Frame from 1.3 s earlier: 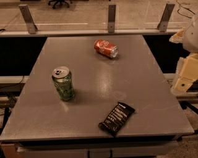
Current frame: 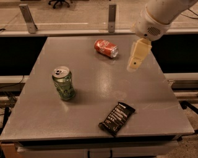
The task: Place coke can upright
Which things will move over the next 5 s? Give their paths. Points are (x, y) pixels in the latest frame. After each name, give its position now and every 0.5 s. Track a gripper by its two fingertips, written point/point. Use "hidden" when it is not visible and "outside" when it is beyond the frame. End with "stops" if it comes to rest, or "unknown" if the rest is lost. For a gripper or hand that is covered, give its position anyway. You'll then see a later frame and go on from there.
red coke can: (106, 49) (107, 49) (107, 49) (106, 49) (107, 48) (107, 48) (107, 47) (108, 44) (113, 35) (122, 32) (128, 35)
robot gripper: (131, 70)/(131, 29) (113, 61)/(117, 31) (101, 55)/(110, 33) (94, 53)/(107, 34) (92, 55)/(109, 37) (92, 56)/(110, 39) (96, 53)/(108, 40) (98, 48)/(106, 38) (102, 39)/(109, 29) (111, 35)/(117, 24) (119, 37)/(123, 25)

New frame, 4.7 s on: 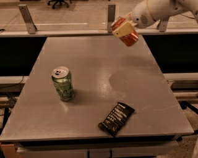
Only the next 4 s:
red coke can: (125, 31) (130, 37) (129, 43) (127, 49) (125, 52) (125, 55) (125, 58) (124, 59) (124, 59)
robot gripper: (114, 34)/(119, 22) (121, 39)/(124, 27) (121, 43)/(124, 33) (120, 48)/(123, 38) (119, 51)/(123, 41) (120, 55)/(123, 44) (124, 64)/(123, 46) (133, 70)/(128, 45) (149, 69)/(141, 39)

